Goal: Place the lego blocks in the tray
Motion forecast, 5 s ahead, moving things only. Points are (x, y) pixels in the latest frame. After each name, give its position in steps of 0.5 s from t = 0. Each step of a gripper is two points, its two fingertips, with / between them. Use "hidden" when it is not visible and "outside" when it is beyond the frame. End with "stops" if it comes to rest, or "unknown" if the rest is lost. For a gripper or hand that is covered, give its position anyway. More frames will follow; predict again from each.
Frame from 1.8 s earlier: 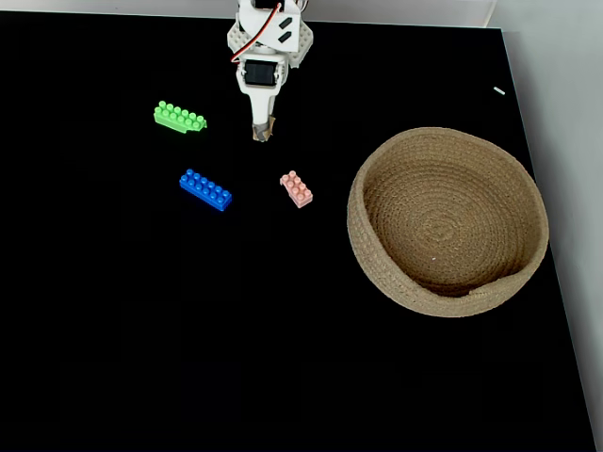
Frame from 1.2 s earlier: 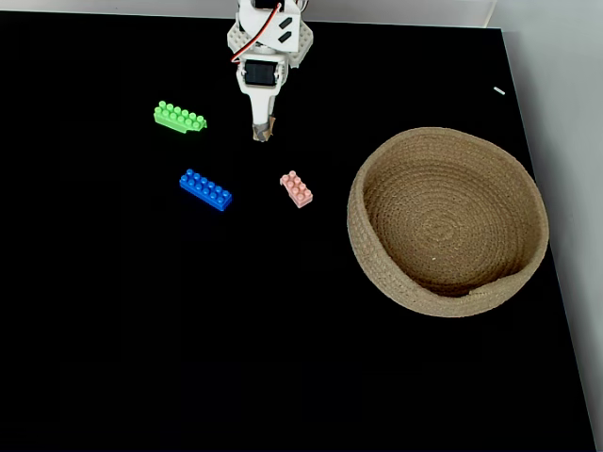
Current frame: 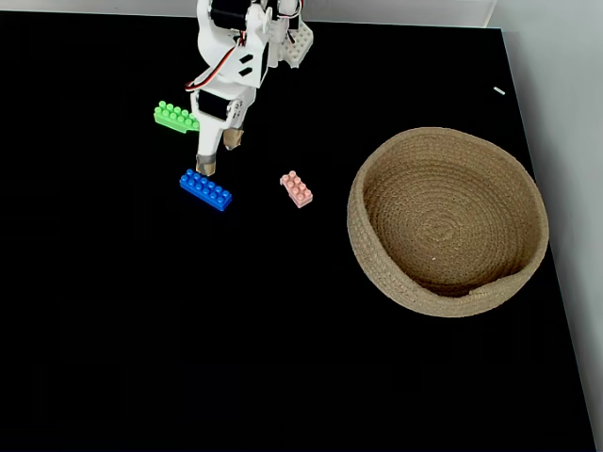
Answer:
blue lego block: (205, 189) (205, 189) (205, 189) (205, 190) (236, 188) (312, 181) (389, 175) (423, 176) (394, 190) (383, 195) (383, 195)
white robot gripper: (205, 173)/(232, 146) (179, 193)/(212, 161) (170, 202)/(200, 170) (180, 197)/(199, 173) (215, 193)/(228, 175) (292, 189)/(300, 173) (370, 184)/(373, 171) (382, 186)/(389, 171) (296, 196)/(322, 173) (260, 199)/(299, 172) (260, 197)/(305, 169)

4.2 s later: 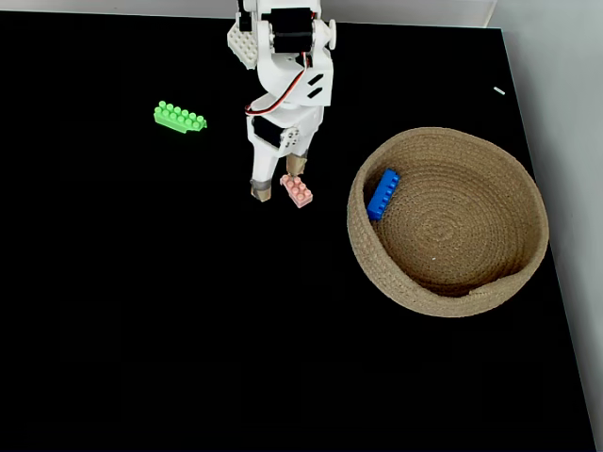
pink lego block: (296, 189) (296, 189) (296, 189) (296, 189) (295, 187) (293, 174) (399, 171) (418, 226) (407, 243) stops
white robot gripper: (261, 200)/(295, 173) (260, 198)/(301, 171) (259, 196)/(308, 168) (263, 213)/(312, 184) (291, 205)/(312, 189) (293, 192)/(310, 172) (415, 182)/(410, 169) (439, 196)/(422, 169) (326, 196)/(336, 162) (219, 172)/(243, 137) (177, 139)/(203, 102)

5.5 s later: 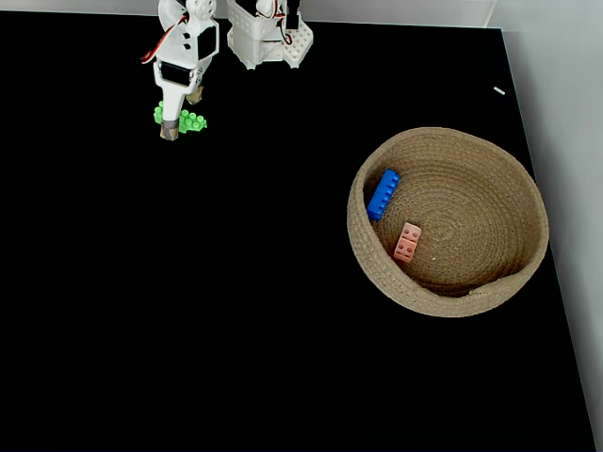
green lego block: (180, 117) (181, 116) (190, 112) (308, 121) (405, 138) (417, 181) (410, 199) (399, 211) (392, 218) stops
white robot gripper: (169, 139)/(193, 103) (176, 132)/(189, 107) (185, 128)/(199, 104) (308, 136)/(315, 118) (410, 148)/(411, 135) (432, 173)/(429, 166) (391, 165)/(389, 160) (334, 148)/(336, 145) (297, 140)/(299, 137) (290, 144)/(289, 141) (289, 146)/(286, 142)

